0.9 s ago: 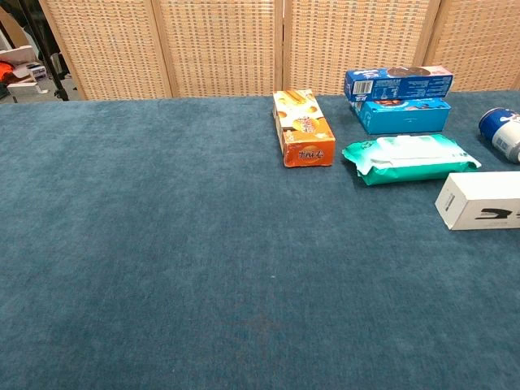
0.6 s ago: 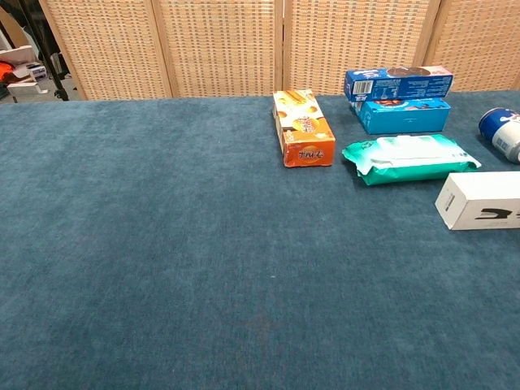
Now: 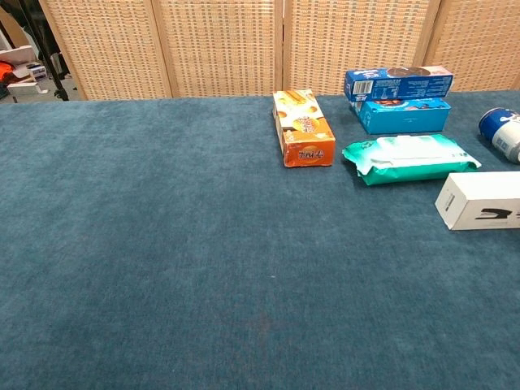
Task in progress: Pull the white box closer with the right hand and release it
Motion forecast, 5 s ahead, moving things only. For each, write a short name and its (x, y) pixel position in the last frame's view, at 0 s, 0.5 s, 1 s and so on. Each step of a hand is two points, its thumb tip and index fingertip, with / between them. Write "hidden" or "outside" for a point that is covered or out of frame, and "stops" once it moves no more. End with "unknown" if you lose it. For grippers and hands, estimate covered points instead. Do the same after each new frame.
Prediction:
white stapler box: (493, 200) (493, 200) (485, 197) (496, 235) (474, 213) (467, 209) (464, 204) (471, 209) (484, 234) (483, 229) (479, 223)
right robot hand: outside (518, 211)/(487, 158) (502, 204)/(484, 174) (518, 237)/(489, 210) (515, 214)/(454, 155) (503, 225)/(450, 163) (485, 221)/(455, 172) (488, 215)/(466, 185) (508, 229)/(479, 212) (503, 218)/(459, 173) (499, 196)/(452, 134)

